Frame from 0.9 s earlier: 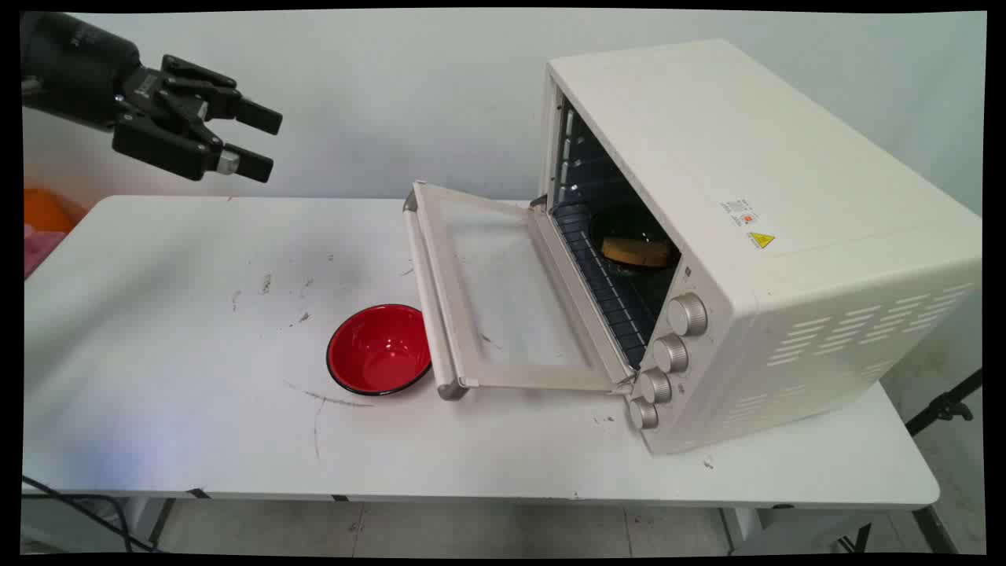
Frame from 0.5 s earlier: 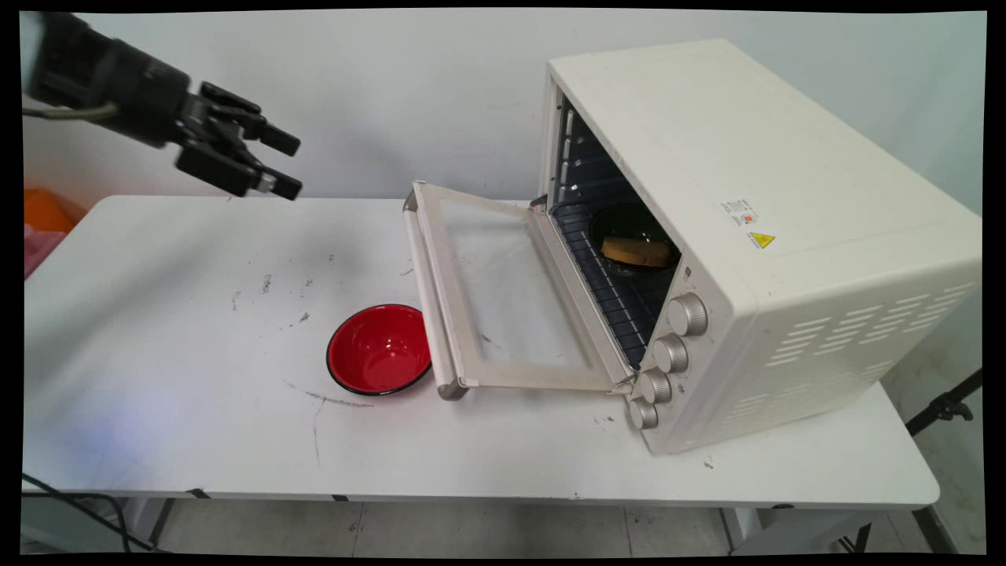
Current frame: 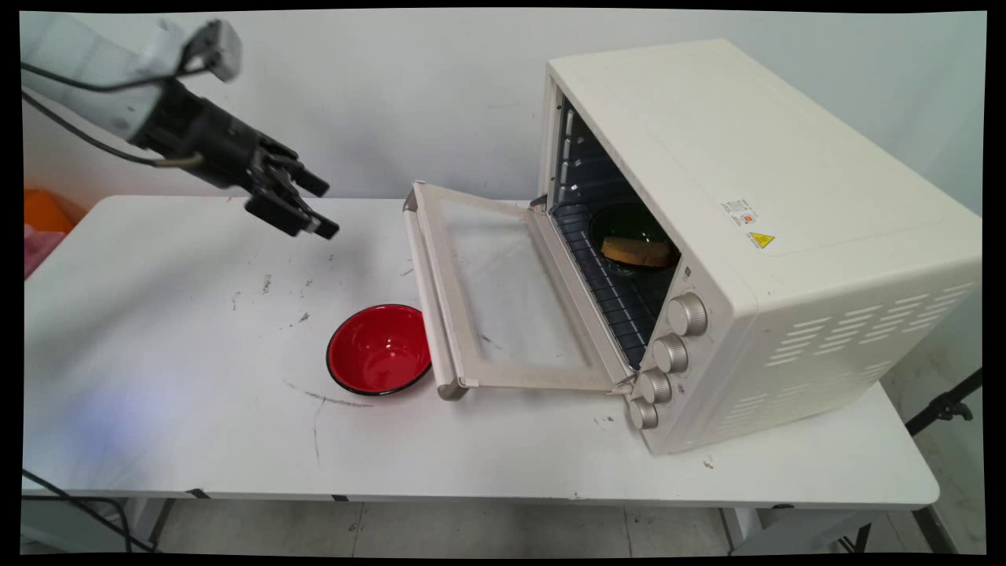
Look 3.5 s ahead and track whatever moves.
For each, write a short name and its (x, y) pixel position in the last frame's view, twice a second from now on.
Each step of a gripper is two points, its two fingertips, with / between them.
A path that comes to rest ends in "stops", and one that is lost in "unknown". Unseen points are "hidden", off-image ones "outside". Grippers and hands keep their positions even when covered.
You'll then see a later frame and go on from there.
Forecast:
oven door with glass window: (506, 291) (506, 291) (506, 291) (508, 287) (512, 280) (515, 273) (536, 255) (556, 239)
black robot gripper: (327, 190)/(336, 231) (362, 227)/(375, 266) (391, 257)/(394, 273) (414, 266)/(412, 272) (433, 261)/(431, 267) (452, 256)/(450, 262) (470, 222)/(468, 229) (484, 190)/(483, 197)

